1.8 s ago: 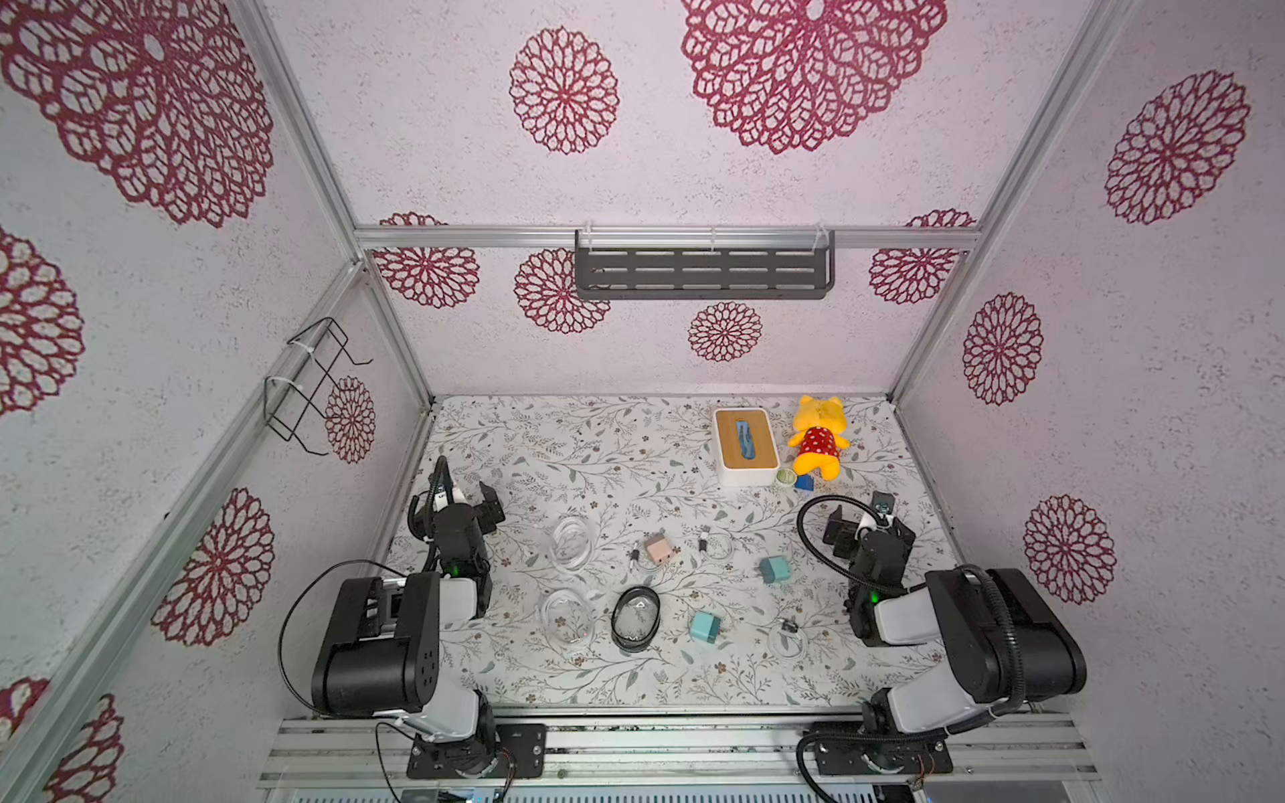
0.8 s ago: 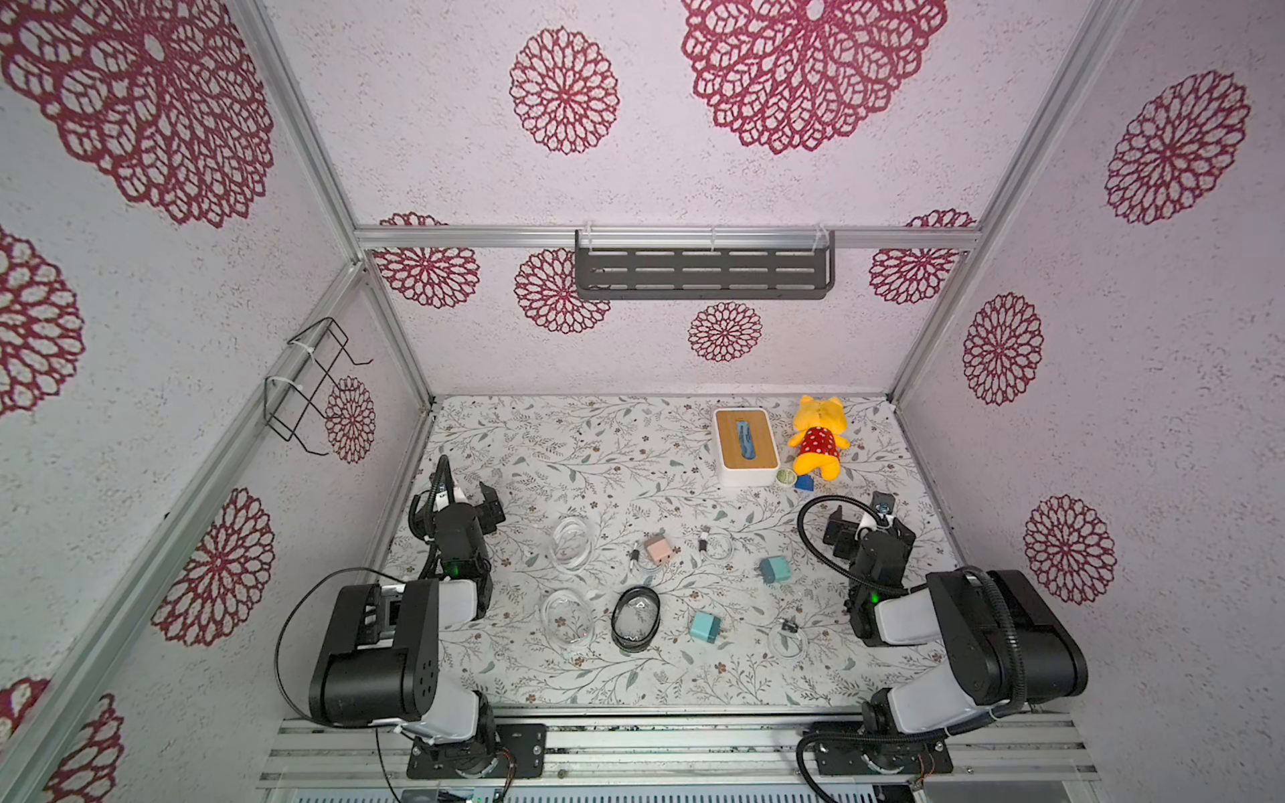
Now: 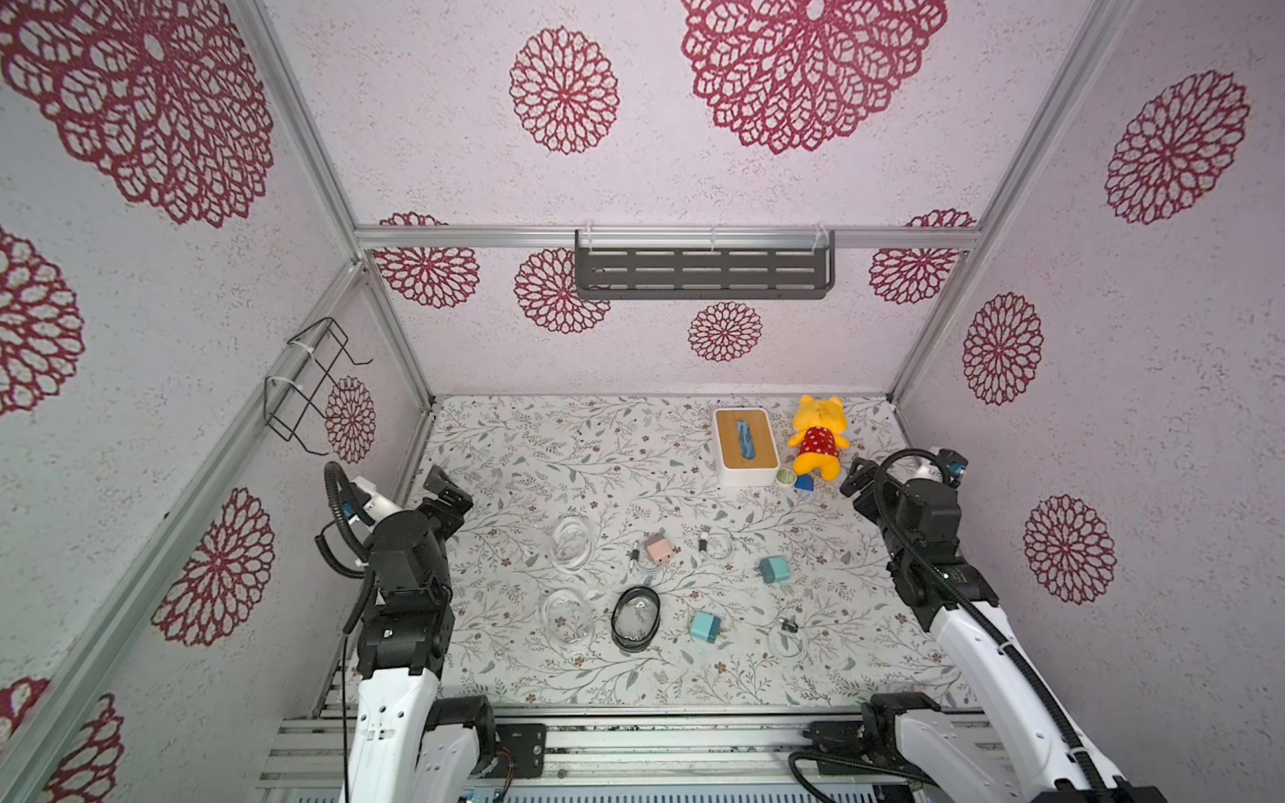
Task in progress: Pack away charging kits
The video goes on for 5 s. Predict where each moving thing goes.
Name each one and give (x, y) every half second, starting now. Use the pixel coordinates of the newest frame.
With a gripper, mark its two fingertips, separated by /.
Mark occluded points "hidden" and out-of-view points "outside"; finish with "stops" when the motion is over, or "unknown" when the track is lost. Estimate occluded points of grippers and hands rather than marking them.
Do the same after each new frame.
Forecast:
pink charger cube: (659, 548) (659, 548) hidden hidden (659, 548) hidden hidden hidden hidden (689, 540) (689, 540)
robot's left gripper: (396, 510)/(438, 468) (465, 519)/(507, 482) (530, 527)/(577, 512) (540, 528)/(587, 516) (549, 531)/(593, 523) (554, 537)/(596, 530) (555, 537)/(594, 531) (560, 537)/(593, 533) (574, 536)/(584, 535) (574, 534)/(575, 534) (548, 528)/(580, 525)
robot's right gripper: (856, 462)/(899, 493) (725, 493)/(765, 506) (663, 543)/(701, 539) (657, 546)/(684, 542) (681, 548)/(710, 547) (652, 542)/(692, 537) (653, 549)/(687, 544) (680, 546)/(712, 545) (686, 543)/(718, 543) (685, 550)/(717, 551) (677, 551)/(712, 552)

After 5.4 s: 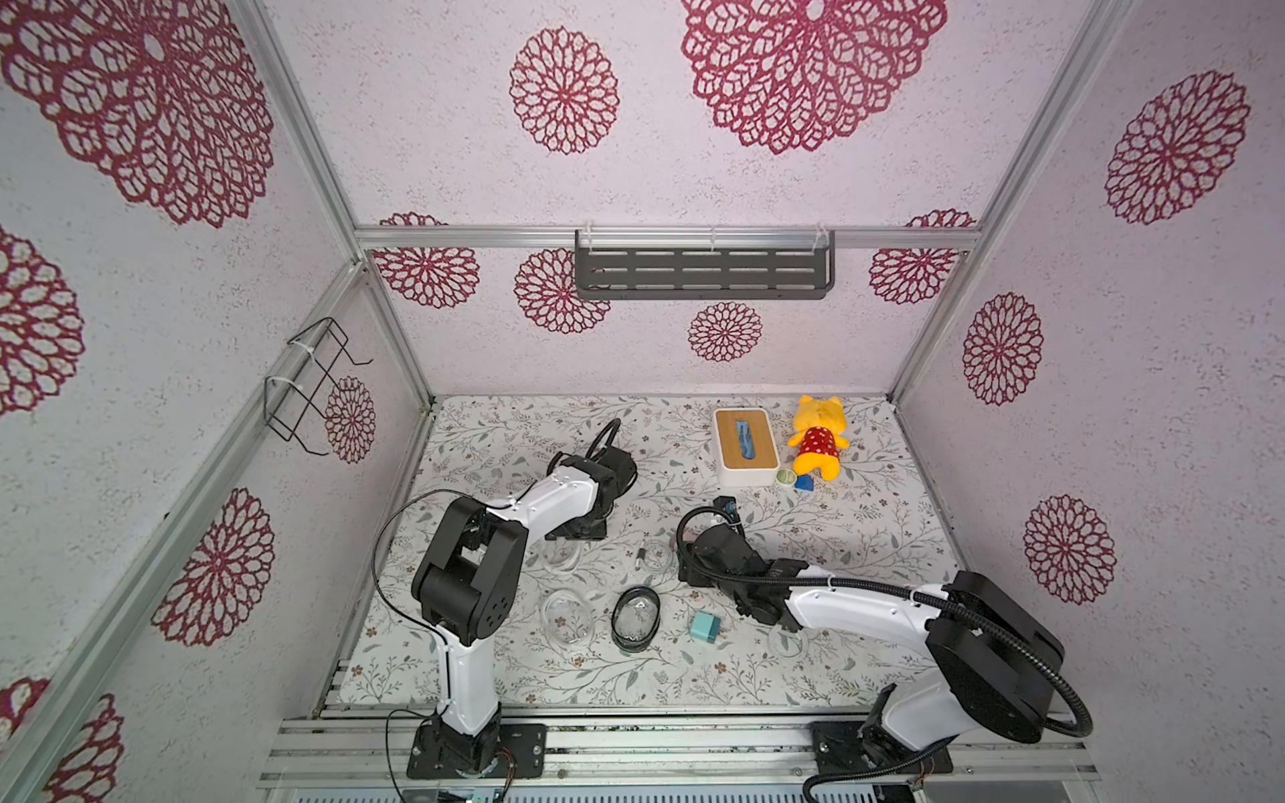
clear pouch with white cable: (564, 544) (564, 544) (567, 541) (570, 538) hidden hidden hidden hidden (603, 525) stops
robot's left gripper: (550, 533)/(580, 532) (559, 538)/(571, 539) (561, 525)/(563, 525) (562, 516)/(564, 515) (542, 508)/(544, 507) (548, 510)/(550, 509) (553, 511)/(556, 510) (575, 518)/(577, 518) (587, 518)/(589, 518) (606, 521)/(608, 521) (607, 516)/(609, 516)
robot's right gripper: (678, 552)/(715, 553) (680, 552)/(716, 555) (677, 558)/(700, 559) (654, 549)/(679, 550) (658, 549)/(672, 550) (667, 551)/(669, 551) (666, 549)/(668, 549) (665, 516)/(667, 516) (643, 520)/(644, 520) (639, 526)/(641, 526) (650, 523)/(652, 523)

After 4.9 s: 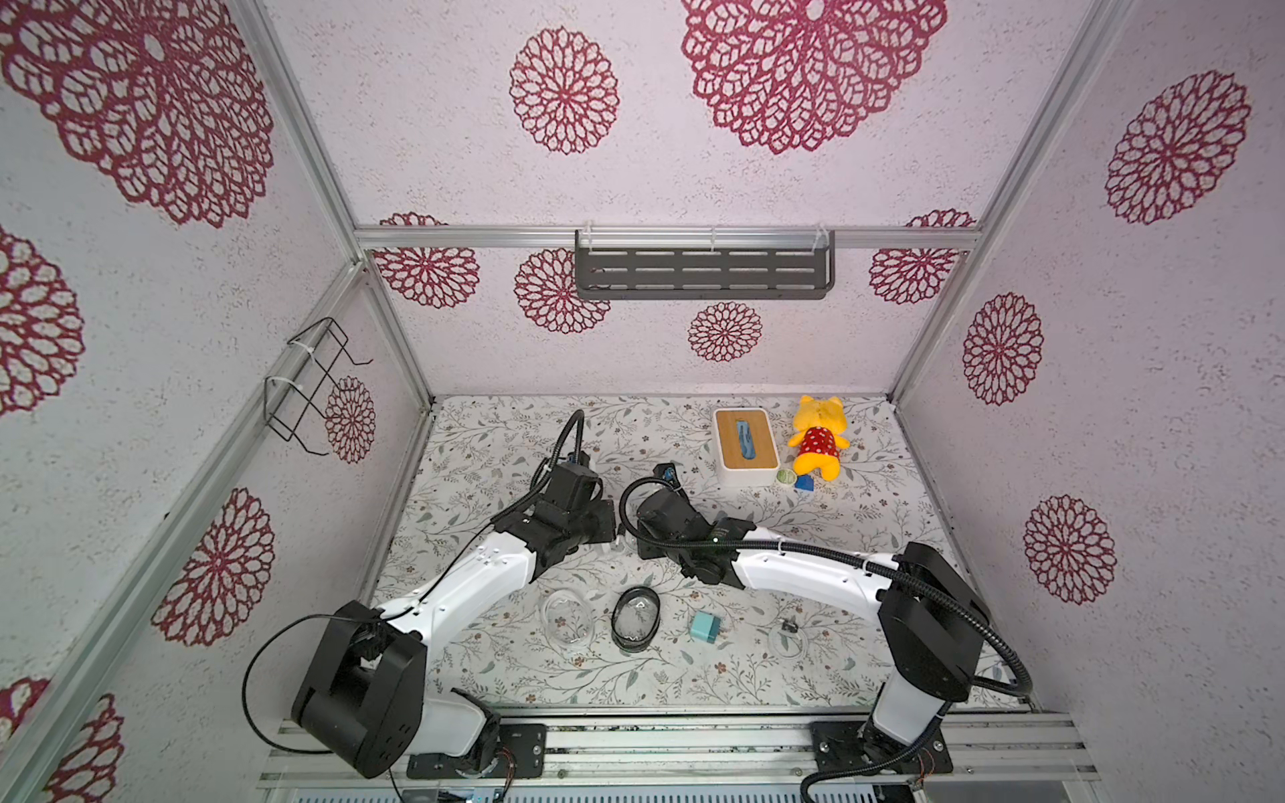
robot's right gripper: (650, 523)/(652, 523) (641, 519)/(643, 519) (640, 522)/(642, 522) (635, 521)/(637, 521) (629, 518)/(651, 517) (651, 503)/(691, 502) (661, 531)/(692, 526) (665, 531)/(684, 528) (646, 523)/(665, 523) (618, 528)/(637, 527) (613, 533)/(631, 531)

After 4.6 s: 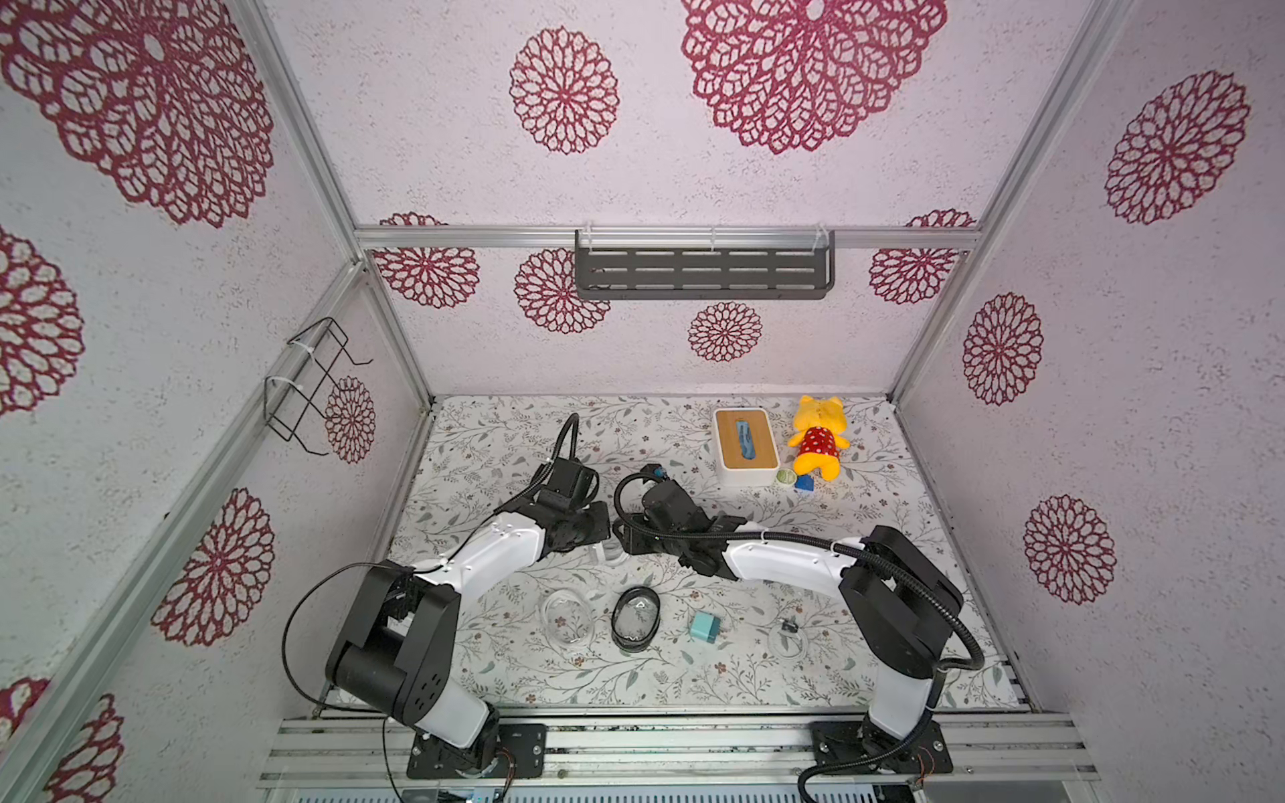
clear pouch with white cable: (602, 546) (605, 545) (608, 545) (610, 544) (618, 544) (620, 541) (620, 540) (620, 540) (623, 540) (637, 540) (641, 539)
robot's left gripper: (601, 527)/(603, 527) (603, 525)/(605, 525) (614, 524)/(615, 523) (612, 525)/(613, 524) (598, 530)/(624, 520) (539, 490)/(580, 465) (516, 538)/(544, 503) (537, 534)/(563, 499) (586, 535)/(617, 505) (599, 530)/(629, 501) (596, 534)/(628, 505)
robot's right gripper: (615, 529)/(633, 527) (614, 533)/(632, 531) (613, 534)/(632, 533) (611, 535)/(638, 533) (640, 526)/(669, 526) (652, 520)/(685, 520) (619, 518)/(643, 516) (635, 532)/(639, 531) (642, 530)/(644, 530) (662, 533)/(664, 533) (646, 534)/(664, 534)

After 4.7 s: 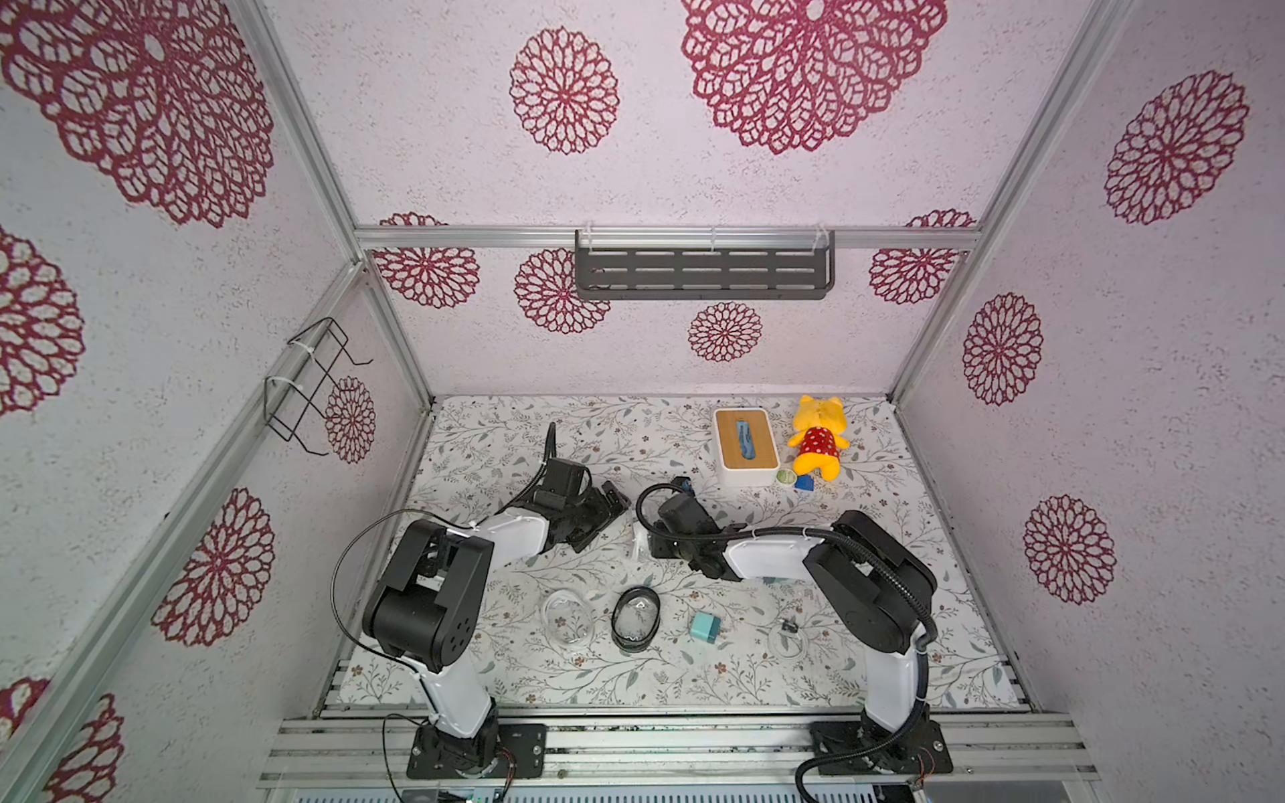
clear pouch with white cable: (642, 540) (640, 539) (637, 537) (635, 536) (635, 536) (635, 536) (635, 532) hidden hidden hidden (653, 453)
robot's left gripper: (600, 532)/(630, 502) (590, 528)/(623, 500) (599, 488)/(650, 473) (608, 522)/(657, 522) (610, 532)/(655, 533) (615, 539)/(652, 541) (619, 537)/(642, 538) (614, 533)/(633, 531) (624, 468)/(637, 461) (648, 462)/(656, 457) (670, 464)/(678, 460)
robot's right gripper: (653, 534)/(665, 534) (648, 535)/(666, 535) (685, 526)/(715, 529) (708, 518)/(747, 523) (708, 520)/(748, 525) (707, 520)/(747, 525) (703, 526)/(743, 530) (701, 526)/(739, 530) (670, 522)/(700, 518) (669, 506)/(685, 501) (653, 499)/(664, 495)

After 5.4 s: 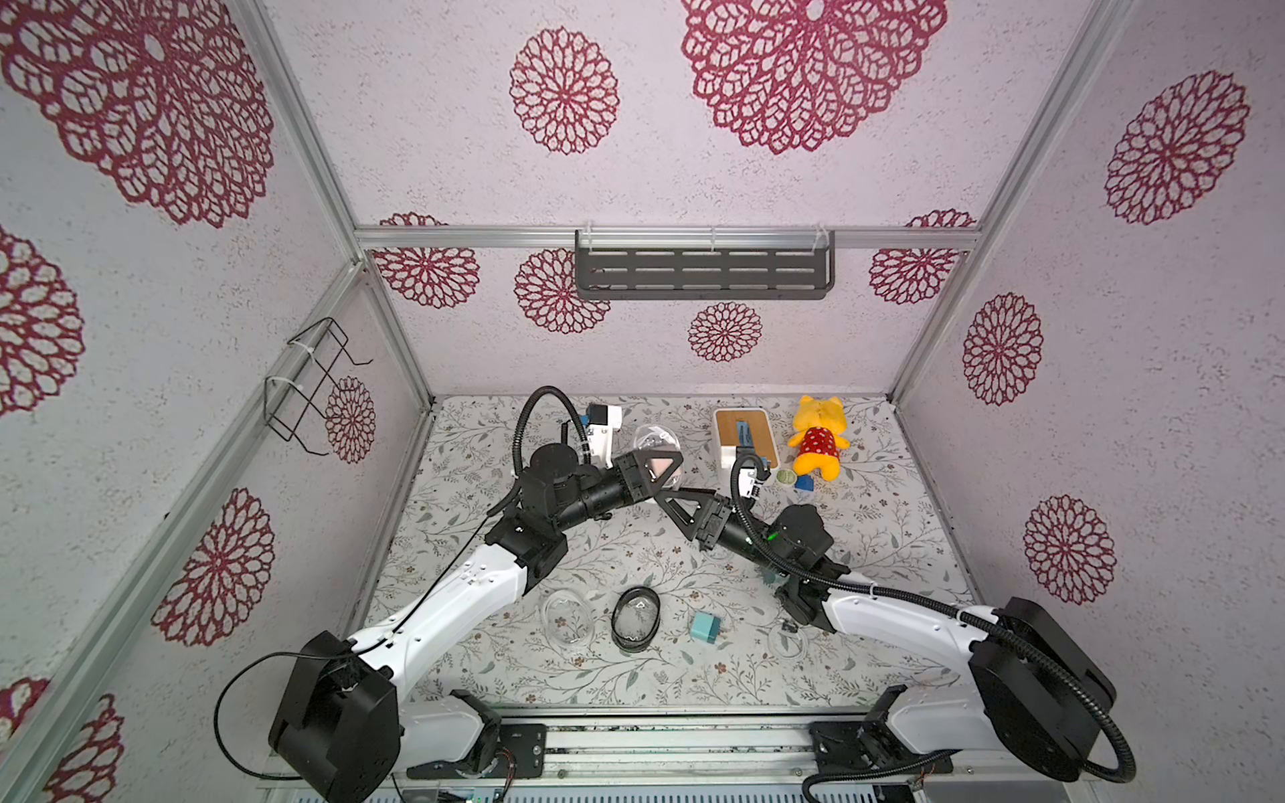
clear pouch with white cable: (657, 452) (665, 454) (669, 464) (666, 471) (658, 475) (645, 472) (628, 478) stops
robot's left gripper: (675, 463)/(682, 459) (683, 463)/(692, 460) (681, 466)/(698, 462) (666, 457)/(682, 453) (667, 456)/(679, 453) (648, 449)/(659, 445) (620, 457)/(636, 449) (632, 461)/(646, 453) (636, 472)/(650, 463) (627, 468)/(640, 459) (626, 461)/(639, 451)
robot's right gripper: (657, 493)/(663, 490) (662, 488)/(663, 487) (669, 495)/(669, 494) (664, 504)/(664, 503) (657, 502)/(657, 501) (663, 507)/(672, 502) (660, 524)/(668, 517) (642, 526)/(648, 520) (639, 516)/(646, 511) (639, 514)/(646, 508) (632, 528)/(640, 521)

